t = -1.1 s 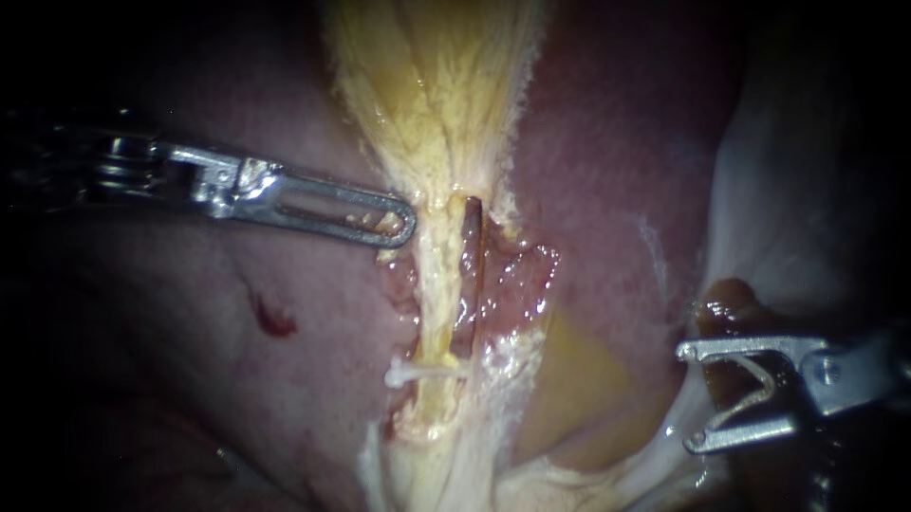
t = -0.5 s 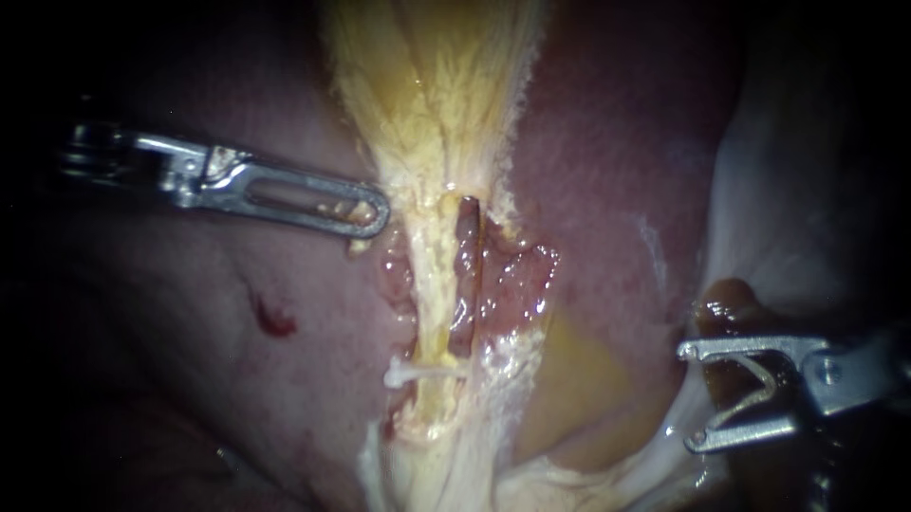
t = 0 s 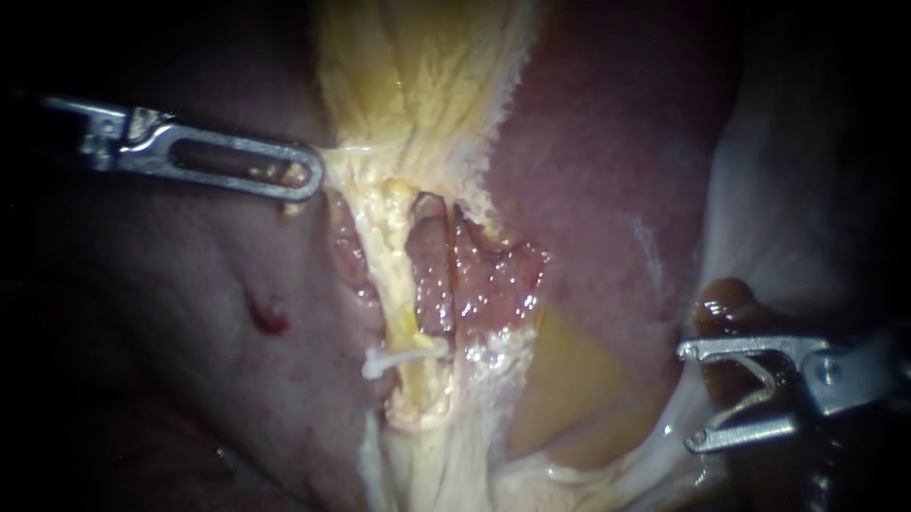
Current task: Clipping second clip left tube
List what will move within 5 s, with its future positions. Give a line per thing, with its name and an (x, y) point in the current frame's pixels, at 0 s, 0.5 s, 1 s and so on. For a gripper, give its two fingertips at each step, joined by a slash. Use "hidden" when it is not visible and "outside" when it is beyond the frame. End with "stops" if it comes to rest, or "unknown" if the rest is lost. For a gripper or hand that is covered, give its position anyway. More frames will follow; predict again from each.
white V-shaped surgical clip: (743, 387) (736, 384) (641, 352) (558, 329) (510, 323) (491, 326) (492, 324) (465, 338) (441, 354) (422, 371) (403, 388)
white closed surgical clip: (404, 358) (404, 358) (407, 360) (408, 361) (408, 361) (410, 363) (410, 363) (409, 364) (406, 368) (401, 377) (396, 385)
pale yellow tube: (397, 299) (397, 300) (400, 301) (402, 303) (404, 303) (406, 304) (407, 304) (406, 305) (404, 308) (398, 313) (393, 319)
left gripper: (322, 171)/(317, 178) (322, 176)/(317, 182) (326, 178)/(322, 183) (331, 179)/(327, 185) (335, 181)/(330, 186) (337, 182)/(333, 188) (339, 183)/(335, 189) stops
right gripper: (679, 350)/(688, 444) (672, 346)/(679, 441) (584, 311)/(584, 403) (506, 290)/(500, 377) (457, 289)/(448, 373) (441, 294)/(433, 375) (444, 293)/(440, 368) (421, 305)/(418, 381) (397, 321)/(397, 397) (371, 342)/(379, 419) (344, 363)/(362, 441)

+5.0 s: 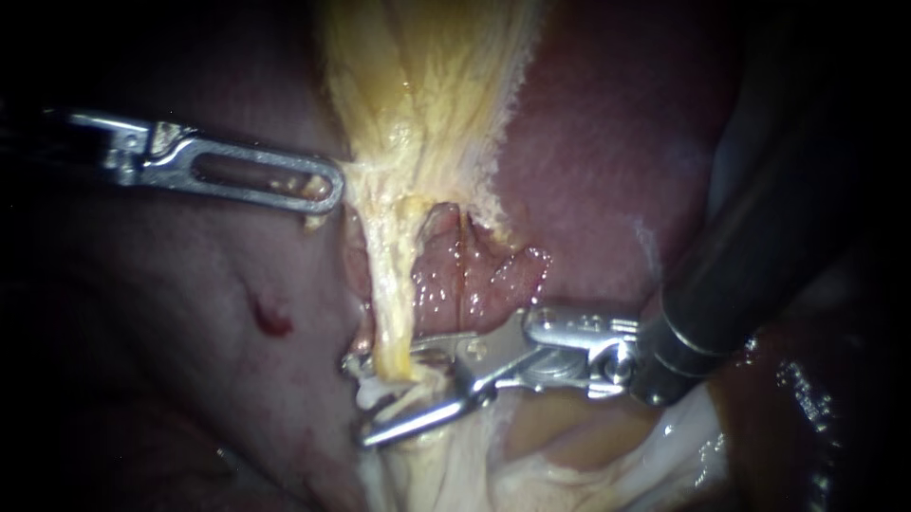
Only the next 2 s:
white V-shaped surgical clip: (403, 388) (396, 412) (393, 413) stops
white closed surgical clip: (396, 385) (391, 403) (392, 403) (394, 399) (396, 397)
right gripper: (344, 363)/(362, 441) (336, 382)/(358, 463) (334, 393)/(352, 453) (333, 401)/(344, 434) (333, 407)/(340, 422)

